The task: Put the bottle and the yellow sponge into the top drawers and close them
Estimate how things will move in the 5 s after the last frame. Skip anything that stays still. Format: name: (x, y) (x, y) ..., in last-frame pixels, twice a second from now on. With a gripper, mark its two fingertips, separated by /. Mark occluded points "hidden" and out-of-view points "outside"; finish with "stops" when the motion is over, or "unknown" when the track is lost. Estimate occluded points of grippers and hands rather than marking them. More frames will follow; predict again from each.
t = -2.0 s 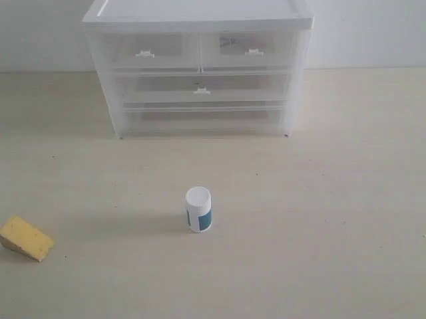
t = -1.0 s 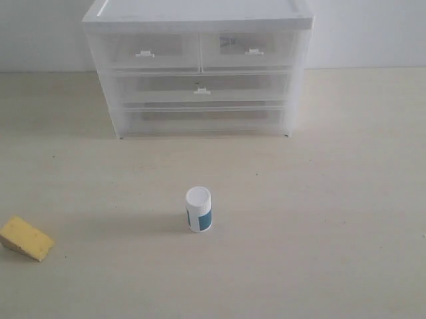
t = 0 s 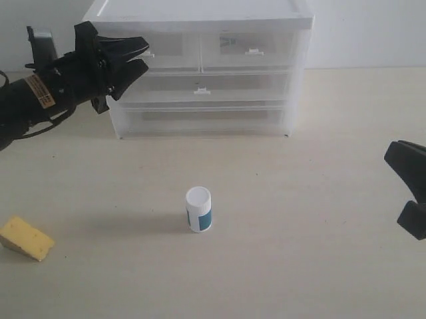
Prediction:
yellow sponge wedge: (27, 238) (27, 238) (27, 238) (27, 238) (27, 238) hidden hidden hidden hidden (130, 89) (115, 131)
small clear plastic drawer: (149, 49) (149, 49) (148, 59) (147, 77) (145, 95) (145, 98) (145, 98) (145, 98) (145, 98) (144, 99) (142, 102)
robot's left gripper: (144, 40)/(146, 15) (149, 49)/(151, 27) (143, 33)/(143, 28) (138, 81)/(139, 78) (121, 99)/(123, 98) outside outside stops
robot's right gripper: (391, 150)/(392, 150) (391, 149)/(392, 149) (390, 147)/(392, 147) (390, 147)/(392, 147) (390, 146)/(392, 146) (296, 151)/(297, 150) outside/(25, 230) outside/(19, 219) (29, 192)/(59, 165) (83, 69)/(148, 43) (105, 129)/(107, 127)

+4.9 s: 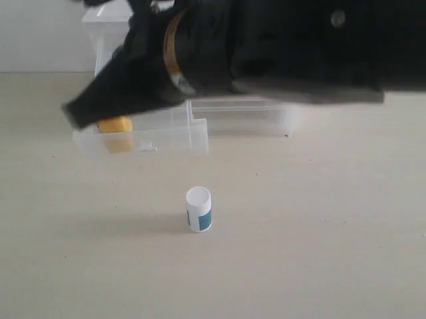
yellow sponge wedge: (116, 131) (114, 130) (99, 115) hidden hidden (116, 66) (119, 64) (121, 62) (122, 63) (122, 74) (120, 90)
small clear plastic drawer: (142, 102) (142, 102) (132, 95) hidden hidden (142, 67) (142, 67) (142, 67) (142, 67) (142, 72) (141, 81)
robot's right gripper: (115, 85)/(120, 81) (108, 162)/(109, 161) (112, 91)/(113, 90) (73, 150)/(75, 148) (135, 57)/(136, 56) (68, 27)/(70, 27) (120, 54)/(121, 53) (134, 35)/(136, 34) (109, 63)/(135, 41) (107, 95)/(147, 57) (116, 105)/(123, 93)

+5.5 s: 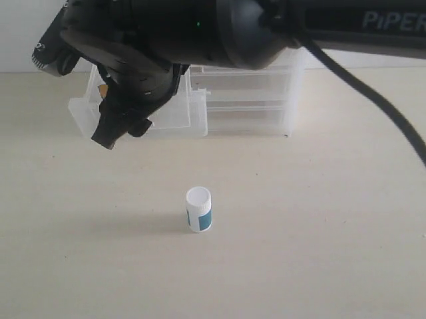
yellow sponge wedge: (118, 106) (119, 106) (120, 106) (117, 98) (103, 114) (100, 118) (109, 90) (138, 122) (144, 128) (144, 128) (160, 125)
small clear plastic drawer: (140, 89) (140, 89) (140, 89) (143, 89) (134, 95) (131, 97) (131, 97) (139, 101) stops
robot's right gripper: (127, 125)/(156, 80) (74, 75)/(79, 70) (75, 94)/(78, 91) (163, 71)/(166, 69) (93, 54)/(96, 52) (54, 100)/(58, 98) (105, 95)/(108, 93) (146, 46)/(150, 45) (127, 137)/(130, 135) (121, 132)/(123, 130) (136, 98)/(140, 96)

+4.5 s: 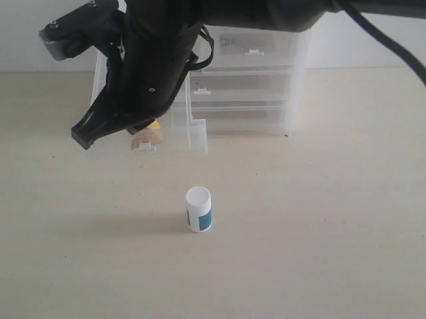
yellow sponge wedge: (144, 128) (160, 125) (169, 124) (168, 126) hidden hidden (142, 128) (142, 128) (146, 128) (112, 60) (160, 81)
small clear plastic drawer: (141, 102) (141, 102) (140, 102) (138, 104) (134, 106) stops
robot's right gripper: (121, 132)/(123, 130) (136, 98)/(140, 96) (124, 120)/(175, 89) (145, 123)/(161, 110) (94, 43)/(106, 37) (123, 75)/(133, 69) (116, 97)/(170, 61) (96, 117)/(154, 71) (124, 120)/(130, 113) (94, 41)/(104, 36) (146, 76)/(154, 70)

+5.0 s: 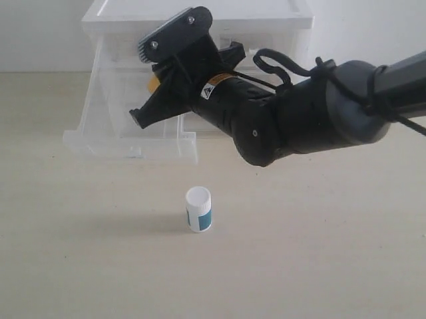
yellow sponge wedge: (160, 81) (156, 92) (159, 117) (152, 114) (133, 71) (119, 44) (122, 83) (126, 121) (124, 130) (124, 130) (125, 126)
robot's right gripper: (146, 76)/(154, 70) (140, 85)/(156, 72) (121, 96)/(170, 54) (119, 114)/(142, 90) (149, 115)/(154, 107) (136, 39)/(145, 35) (114, 58)/(120, 54) (83, 85)/(132, 63) (111, 110)/(112, 109) (112, 179)/(112, 178) (132, 160)/(132, 160)

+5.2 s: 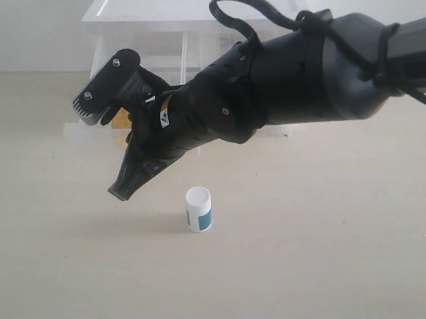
yellow sponge wedge: (125, 122) (125, 103) (132, 60) (144, 48) stops
small clear plastic drawer: (135, 102) (135, 89) (140, 61) (149, 49) stops
small clear plastic drawer: (249, 47) (249, 47) (249, 47) (249, 47) (249, 47) (249, 47) (249, 47) (249, 47) (253, 62) (259, 83) (258, 89)
robot's right gripper: (129, 154)/(129, 153) (128, 128)/(128, 128) (129, 68)/(129, 68) (195, 16)/(195, 16) (279, 37)/(279, 37) (252, 53)/(260, 72) (248, 62)/(253, 83) (236, 49)/(240, 68) (238, 71)/(238, 72) (224, 130)/(235, 138) (191, 249)/(227, 212)

